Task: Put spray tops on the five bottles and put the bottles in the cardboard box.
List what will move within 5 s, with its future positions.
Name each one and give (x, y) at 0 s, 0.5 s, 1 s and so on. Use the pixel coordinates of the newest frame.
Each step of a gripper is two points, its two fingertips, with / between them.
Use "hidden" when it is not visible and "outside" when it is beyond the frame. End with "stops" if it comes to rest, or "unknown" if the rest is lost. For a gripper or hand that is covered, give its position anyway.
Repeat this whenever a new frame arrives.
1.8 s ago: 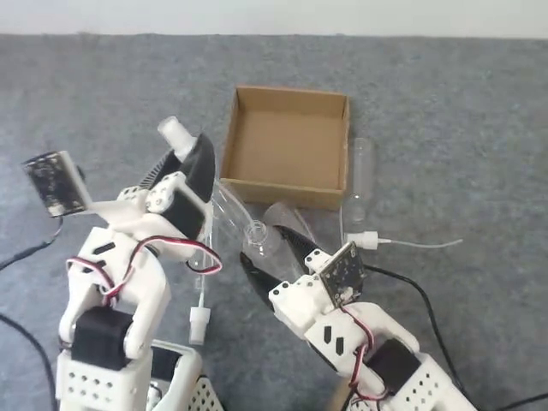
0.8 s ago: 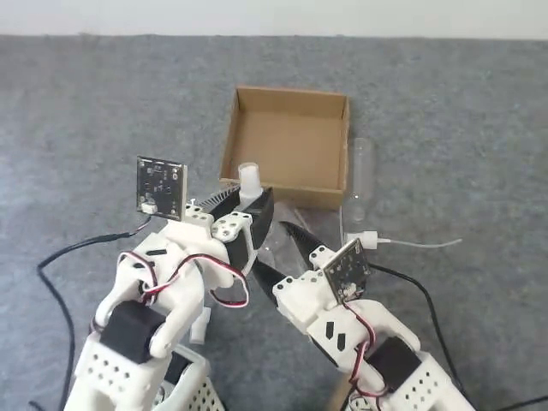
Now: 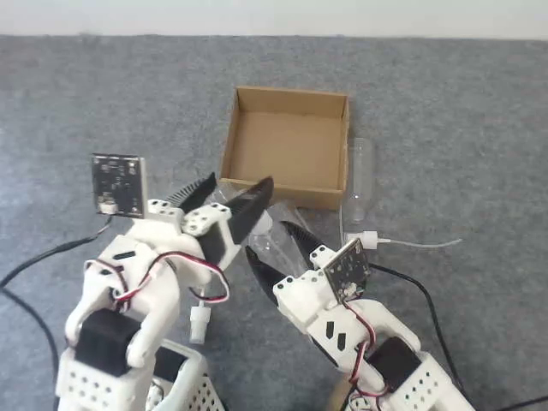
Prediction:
white spray top: (261, 223) (261, 223) (261, 224) (261, 224) (261, 224) (262, 223) (266, 223) (275, 224) (283, 224) (301, 208) (321, 188)
clear plastic bottle: (280, 251) (280, 251) (280, 251) (280, 251) (280, 251) (280, 251) (282, 250) (287, 249) (293, 248) (307, 231) (325, 212)
left gripper: (214, 172)/(272, 177) (174, 178)/(231, 174) (180, 183)/(236, 186) (194, 187)/(250, 197) (150, 181)/(210, 179) (164, 187)/(219, 187) (179, 192)/(232, 197) (157, 194)/(210, 192) (134, 195)/(188, 186) (125, 202)/(176, 189) (119, 210)/(167, 194)
right gripper: (246, 246)/(280, 221) (246, 245)/(280, 220) (246, 245)/(280, 220) (246, 245)/(280, 220) (246, 245)/(280, 220) (246, 245)/(280, 220) (248, 243)/(282, 219) (254, 240)/(289, 217) (260, 238)/(295, 215) (274, 218)/(313, 196) (290, 193)/(334, 171)

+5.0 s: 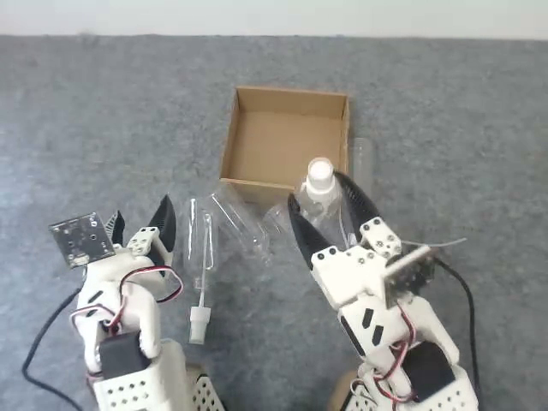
white spray top: (321, 188) (287, 123) (247, 92) (248, 82) (248, 78) stops
clear plastic bottle: (325, 212) (294, 152) (258, 118) (255, 109) stops
right gripper: (290, 193)/(334, 171) (259, 135)/(301, 114) (229, 108)/(265, 91) (230, 96)/(265, 85) (230, 90)/(264, 82) (235, 89)/(273, 86) (234, 106)/(276, 99) (236, 117)/(277, 106) (249, 129)/(292, 119) (265, 142)/(310, 134) (286, 214)/(328, 199)

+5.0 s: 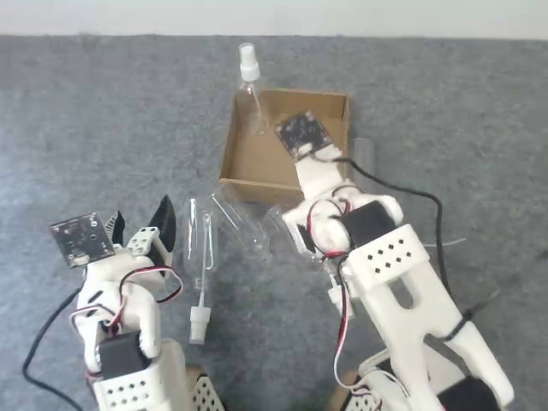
clear plastic bottle: (296, 236) hidden hidden hidden hidden hidden (343, 140) (409, 181) (443, 203) (444, 236) (434, 252)
clear plastic bottle: (241, 223) (240, 223) (240, 224) (240, 225) (240, 229) (240, 232) stops
white spray top: (331, 285) (329, 286) (327, 287) (323, 289) (313, 294) (303, 299) (295, 302) stops
right gripper: (286, 218)/(328, 202) (282, 231)/(319, 213) (278, 244)/(311, 224) (278, 243)/(309, 223) (286, 204)/(324, 191) (294, 165)/(338, 158) (318, 145)/(365, 148) (386, 177)/(426, 198) (421, 194)/(454, 220) (434, 218)/(456, 246) (428, 234)/(448, 264)

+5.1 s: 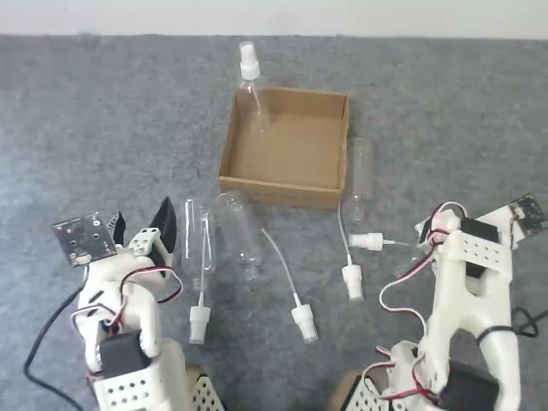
clear plastic bottle: (432, 254) (432, 254) (432, 254) (432, 254) (432, 255) (433, 256) (435, 257) (430, 263) (420, 268) (407, 266) (406, 266)
right gripper: (427, 236)/(446, 266) (422, 229)/(450, 268) (414, 242)/(462, 256) (415, 262)/(456, 240) (424, 276)/(445, 237) (431, 279)/(441, 240) (428, 276)/(444, 243) (420, 282)/(442, 251) (407, 288)/(430, 256) (394, 284)/(416, 253) (392, 284)/(415, 253)

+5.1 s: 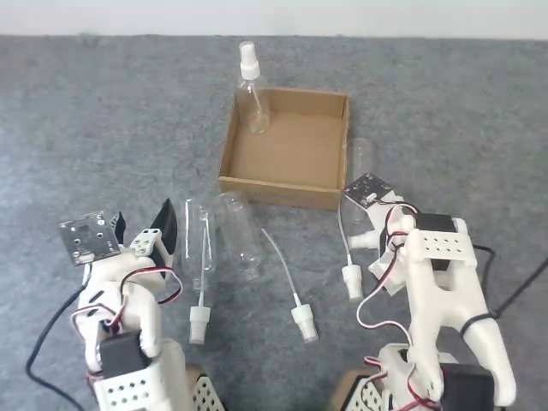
clear plastic bottle: (406, 266) (406, 266) (406, 266) (406, 266) (406, 267) (407, 269) (403, 264) (393, 248) (383, 231) (417, 216) (450, 220)
left gripper: (121, 212)/(169, 198) (121, 212)/(169, 198) (121, 212)/(169, 198) (121, 212)/(169, 198) (121, 212)/(169, 198) (121, 212)/(169, 199) (122, 212)/(170, 199) (122, 212)/(170, 199) (122, 212)/(170, 199) (126, 210)/(177, 203) (138, 205)/(191, 206)
right gripper: (392, 284)/(414, 253) (393, 284)/(413, 253) (393, 284)/(412, 253) (393, 285)/(411, 253) (394, 287)/(412, 255) (396, 289)/(415, 257) (391, 280)/(414, 251) (374, 255)/(407, 233) (357, 230)/(401, 215) (393, 207)/(438, 209) (428, 203)/(473, 212)

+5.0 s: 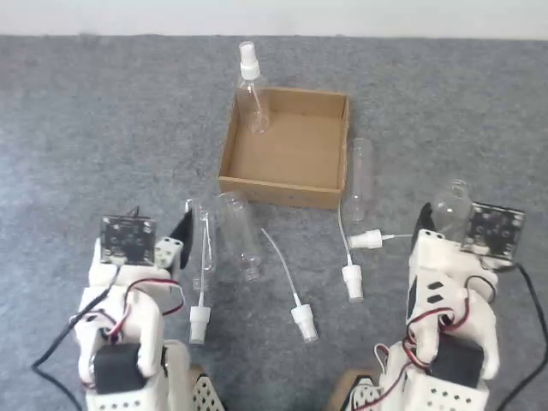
clear plastic bottle: (450, 220) (467, 220) (482, 224) (492, 227) (498, 228) (503, 230) stops
clear plastic bottle: (240, 235) (240, 235) (240, 235) (240, 235) (240, 235) (240, 235) (232, 235) (224, 235) stops
clear plastic bottle: (200, 242) (200, 242) (200, 242) (200, 242) (200, 242) (200, 242) (195, 243) (189, 244) stops
white spray top: (295, 302) (295, 302) (295, 302) (295, 302) (297, 301) (300, 300) (297, 286) (292, 266) (289, 255) stops
left gripper: (138, 205)/(191, 206) (171, 221)/(223, 235) (213, 243)/(244, 278) (254, 274)/(268, 315) (284, 292)/(285, 327) (312, 300)/(299, 326) (310, 289)/(301, 312) (301, 263)/(302, 296) (297, 245)/(304, 285) (304, 244)/(303, 277) (307, 246)/(303, 277)
right gripper: (428, 203)/(473, 212) (445, 203)/(489, 215) (461, 206)/(504, 221) (473, 208)/(514, 225) (479, 210)/(519, 228) (485, 212)/(525, 232) stops

